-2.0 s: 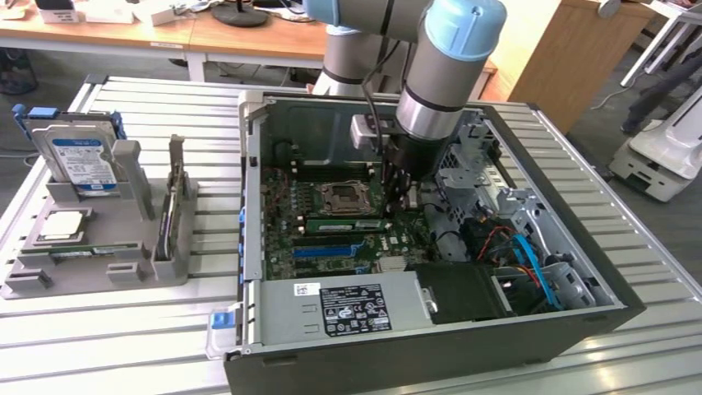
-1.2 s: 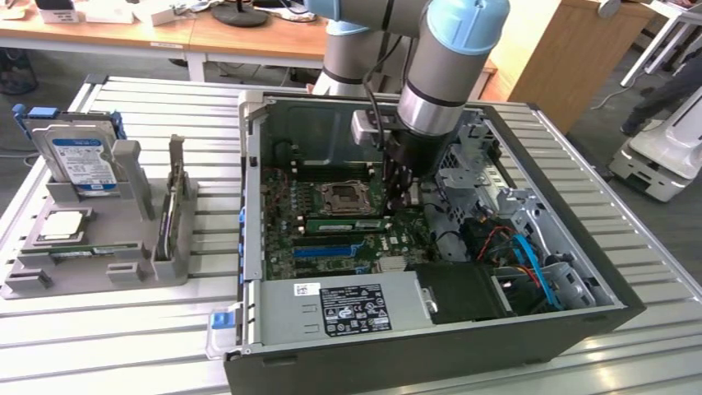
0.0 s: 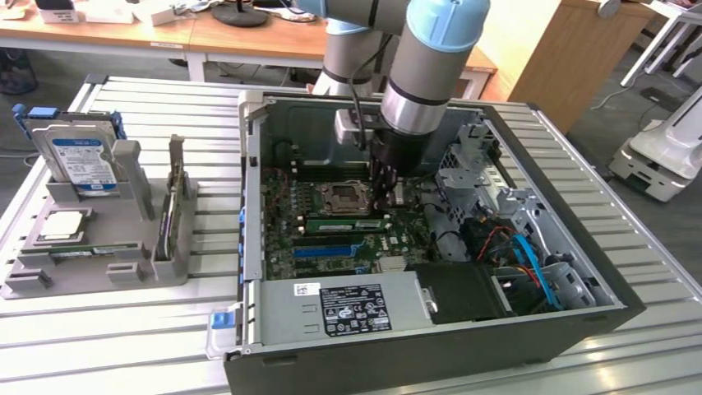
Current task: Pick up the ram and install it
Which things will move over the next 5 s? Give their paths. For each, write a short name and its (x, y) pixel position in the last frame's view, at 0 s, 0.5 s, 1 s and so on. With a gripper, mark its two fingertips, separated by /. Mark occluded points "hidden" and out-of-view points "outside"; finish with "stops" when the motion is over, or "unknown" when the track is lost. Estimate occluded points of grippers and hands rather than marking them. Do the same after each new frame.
black gripper: (380, 210)/(380, 206) (369, 213)/(369, 210) (359, 216)/(359, 213) (349, 216)/(349, 213) (340, 216)/(340, 213) (336, 216)/(336, 213) stops

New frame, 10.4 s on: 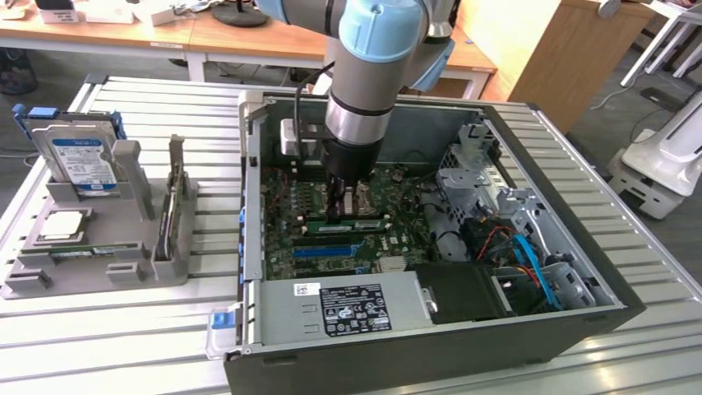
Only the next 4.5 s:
black gripper: (333, 224)/(333, 221) (333, 222)/(333, 219) (334, 220)/(334, 216) (334, 216)/(334, 213) (335, 213)/(335, 210) (338, 211)/(338, 207) (347, 211)/(347, 207) (352, 211)/(352, 207) stops

